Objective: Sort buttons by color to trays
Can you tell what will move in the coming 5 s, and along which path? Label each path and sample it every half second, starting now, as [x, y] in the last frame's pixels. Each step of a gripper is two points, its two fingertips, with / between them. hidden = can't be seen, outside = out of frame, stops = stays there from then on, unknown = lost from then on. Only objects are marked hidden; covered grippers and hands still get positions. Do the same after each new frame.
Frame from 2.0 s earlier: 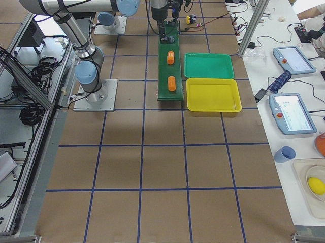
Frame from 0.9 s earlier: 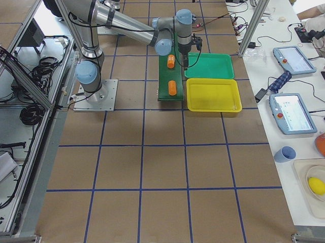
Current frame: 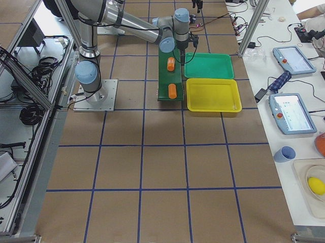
plain orange cylinder: [172, 91] [172, 93] [173, 95] [172, 110] [172, 121] stops
orange cylinder with white print: [171, 64] [171, 66] [171, 67] [171, 69] [171, 71] [171, 73] [171, 75] [171, 76] [171, 78] [172, 80] [172, 82]
green push button: hidden hidden hidden hidden hidden [169, 54] [169, 56] [169, 57] [169, 59] [169, 60] [169, 62]
yellow push button: [191, 18] [191, 18] [191, 18] [188, 11] [185, 8] [181, 11] hidden hidden hidden hidden hidden
robot's left gripper: [194, 10]/[198, 15] [192, 15]/[196, 19] [192, 17]/[195, 20] [191, 14]/[193, 16] [189, 9]/[189, 11] [184, 14]/[183, 16] [176, 18]/[175, 19] [174, 20]/[173, 21] [174, 22]/[173, 23] [174, 19]/[172, 22] [178, 9]/[176, 14]
robot's right gripper: [182, 57]/[183, 66] [180, 53]/[179, 62] [179, 59]/[178, 69] [177, 61]/[177, 70] [175, 62]/[175, 71] [175, 62]/[174, 71] [175, 62]/[174, 71] [175, 61]/[174, 70] [175, 60]/[175, 69] [176, 60]/[175, 69] [173, 57]/[173, 66]

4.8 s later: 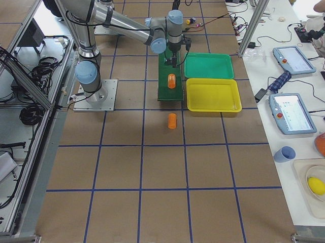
orange cylinder with white print: [172, 81] [172, 83] [172, 85] [172, 87] [172, 89] [172, 92] [172, 94] [170, 103] [166, 114] [163, 112] [162, 111]
green push button: [169, 61] [169, 63] [174, 62] [181, 59] [189, 61] [196, 65] [204, 68] stops
green push button: hidden hidden hidden hidden hidden hidden [171, 51] [171, 52] [172, 54] [172, 56] [172, 58]
yellow push button: [191, 21] [191, 21] [191, 21] [191, 21] [191, 21] [191, 21] [191, 21] [191, 19] [190, 17] [181, 12] hidden
robot's left gripper: [176, 14]/[174, 18] [184, 0]/[182, 6] [189, 0]/[189, 6] [192, 4]/[192, 10] [192, 11]/[194, 16] [192, 15]/[195, 20] [190, 19]/[194, 23] [191, 21]/[193, 24] [192, 18]/[193, 20] [185, 11]/[186, 13] [176, 17]/[176, 19]
robot's right gripper: [175, 58]/[174, 68] [172, 57]/[171, 65] [171, 63]/[170, 69] [181, 60]/[181, 63] [202, 60]/[202, 64] [204, 59]/[204, 66] [190, 52]/[190, 61] [173, 62]/[173, 70] [170, 59]/[169, 68] [169, 52]/[168, 61] [169, 54]/[168, 63]

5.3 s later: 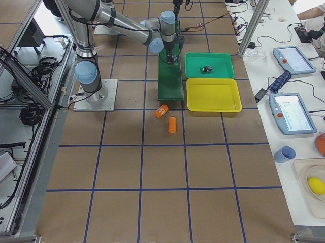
green push button: [172, 59] [175, 59] [189, 54] [196, 60] [200, 64] stops
yellow push button: hidden hidden hidden hidden [171, 46] hidden hidden hidden [171, 52] [171, 53] [171, 55]
robot's left gripper: [176, 20]/[175, 22] [174, 22]/[173, 24] [173, 23]/[171, 25] [176, 17]/[173, 21] [173, 6]/[171, 11] outside outside outside outside outside outside
robot's right gripper: [170, 56]/[169, 65] [174, 59]/[173, 62] [190, 55]/[190, 58] [202, 58]/[202, 63] [198, 57]/[200, 65] [181, 67]/[182, 76] [177, 72]/[178, 81] [177, 72]/[178, 81] [179, 71]/[179, 80] [180, 67]/[181, 76] [179, 58]/[179, 67]

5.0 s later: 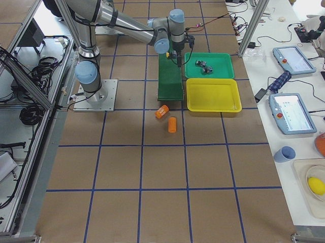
yellow push button: [171, 55] [172, 56] [172, 58] [172, 60] [181, 67] [195, 78] [204, 86] stops
robot's right gripper: [179, 58]/[180, 67] [175, 53]/[176, 61] [173, 54]/[174, 62] [173, 58]/[174, 65] [182, 58]/[182, 62] [202, 67]/[202, 71] [205, 72]/[206, 80] [195, 54]/[196, 64] [180, 54]/[182, 63] [176, 62]/[177, 72] [175, 64]/[176, 73]

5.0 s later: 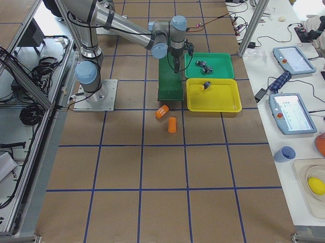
yellow push button: hidden hidden hidden hidden hidden [171, 56] [171, 57] [171, 59] [171, 61] [171, 63] [171, 64]

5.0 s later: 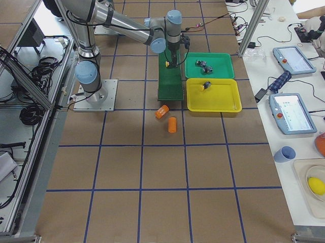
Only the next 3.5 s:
yellow push button: [171, 64] [171, 66] [172, 67] [186, 68] [193, 73] [195, 80] [196, 85] [196, 85]
robot's right gripper: [173, 58]/[174, 67] [175, 61]/[177, 69] [177, 65]/[178, 69] [190, 63]/[190, 67] [205, 76]/[206, 80] [204, 74]/[207, 84] [198, 55]/[201, 64] [184, 35]/[187, 45]

